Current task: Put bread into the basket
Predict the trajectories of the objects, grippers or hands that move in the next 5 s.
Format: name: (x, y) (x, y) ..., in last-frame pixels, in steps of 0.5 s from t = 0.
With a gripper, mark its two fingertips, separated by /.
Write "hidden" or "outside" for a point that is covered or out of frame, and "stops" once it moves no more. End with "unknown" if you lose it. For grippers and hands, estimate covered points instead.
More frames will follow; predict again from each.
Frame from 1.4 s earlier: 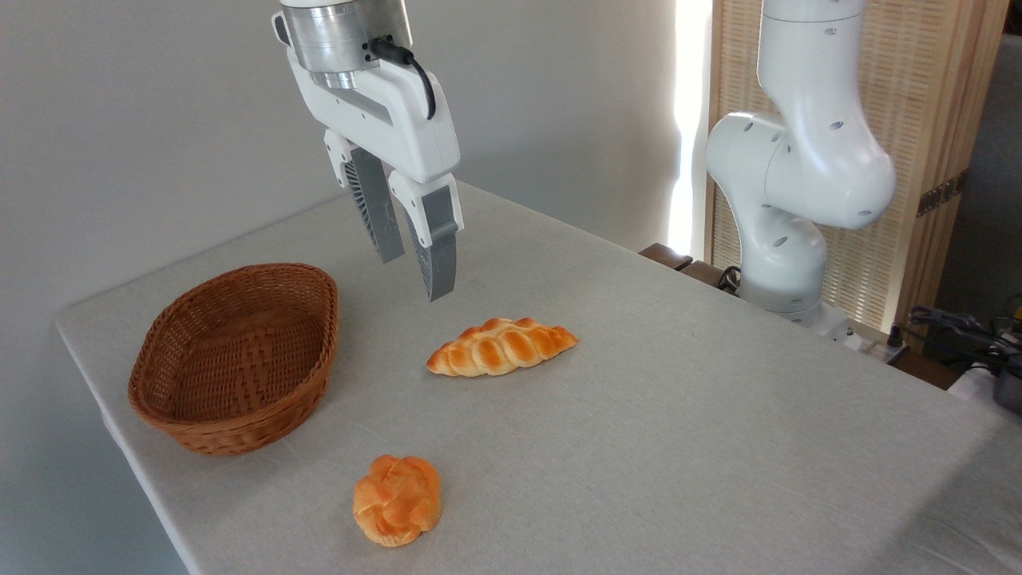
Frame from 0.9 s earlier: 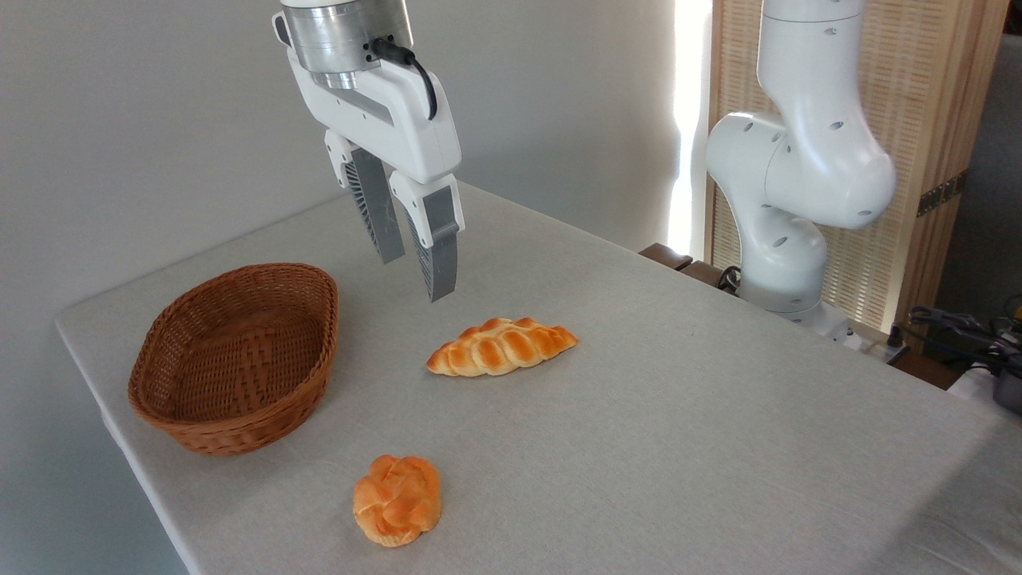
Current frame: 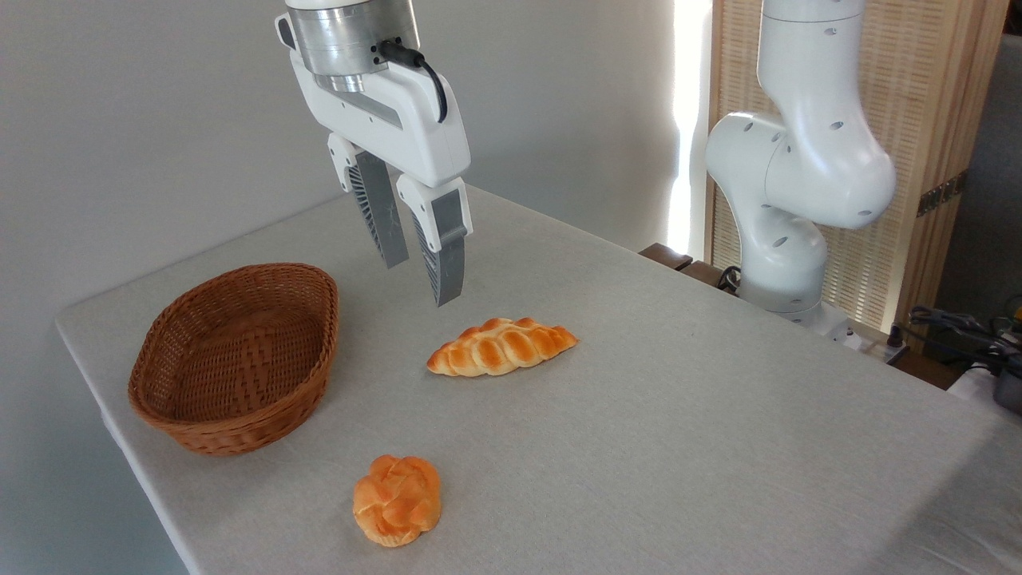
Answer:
long croissant-shaped bread: (501, 347) (501, 347) (501, 347) (501, 347) (501, 347) (501, 347) (498, 338) (482, 297) (294, 281) (243, 297) (243, 298)
white gripper with gray fingers: (447, 302)/(398, 264) (447, 302)/(398, 264) (445, 303)/(395, 264) (457, 303)/(430, 264) (473, 334)/(466, 294) (487, 372)/(483, 333) (485, 368)/(480, 341) (466, 316)/(463, 295) (295, 292)/(275, 276) (248, 305)/(225, 289) (251, 311)/(223, 287)

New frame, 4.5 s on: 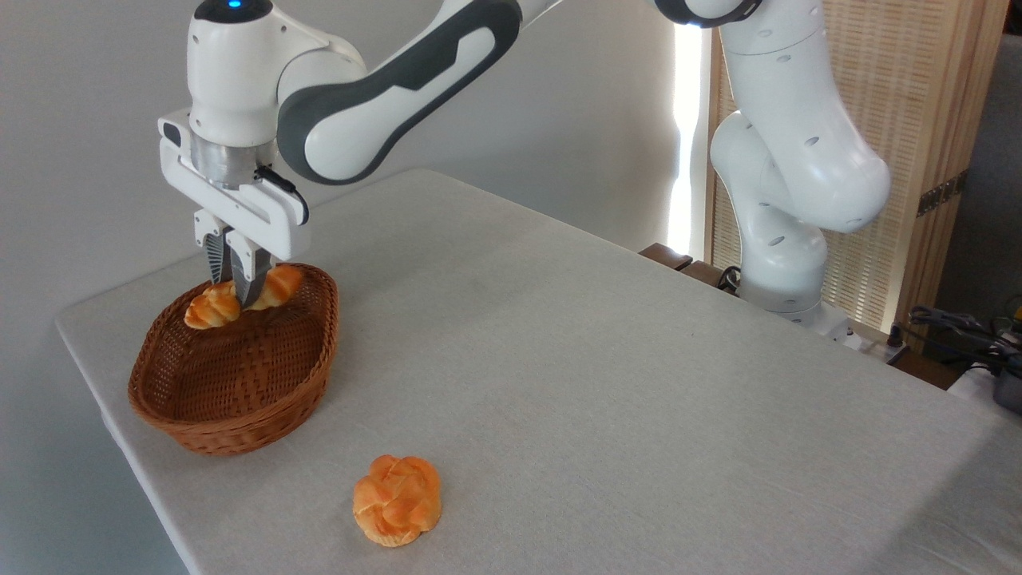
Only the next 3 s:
long croissant-shaped bread: (243, 297) (243, 298) (242, 303) (241, 314) stops
white gripper with gray fingers: (248, 305)/(225, 289) (251, 311)/(223, 287) (265, 310)/(231, 280) (293, 297)/(252, 265) (334, 292)/(288, 259) (394, 299)/(344, 267) (442, 305)/(390, 273)

